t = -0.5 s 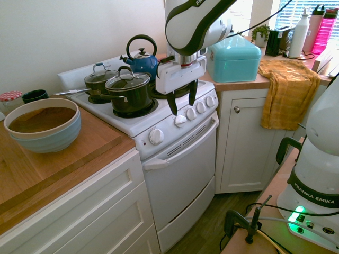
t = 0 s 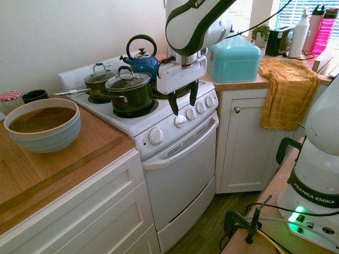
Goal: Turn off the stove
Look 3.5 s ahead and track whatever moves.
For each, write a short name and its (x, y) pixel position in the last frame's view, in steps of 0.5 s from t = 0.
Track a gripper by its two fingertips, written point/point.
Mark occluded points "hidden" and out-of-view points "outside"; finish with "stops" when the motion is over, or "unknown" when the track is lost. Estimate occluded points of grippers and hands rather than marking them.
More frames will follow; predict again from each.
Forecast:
robot gripper: (177, 115)/(192, 105) (178, 117)/(191, 108) (179, 119)/(189, 112) (179, 116)/(186, 112) (179, 114)/(183, 112) (181, 114)/(182, 113) (184, 118)/(185, 117) (186, 122)/(187, 121)

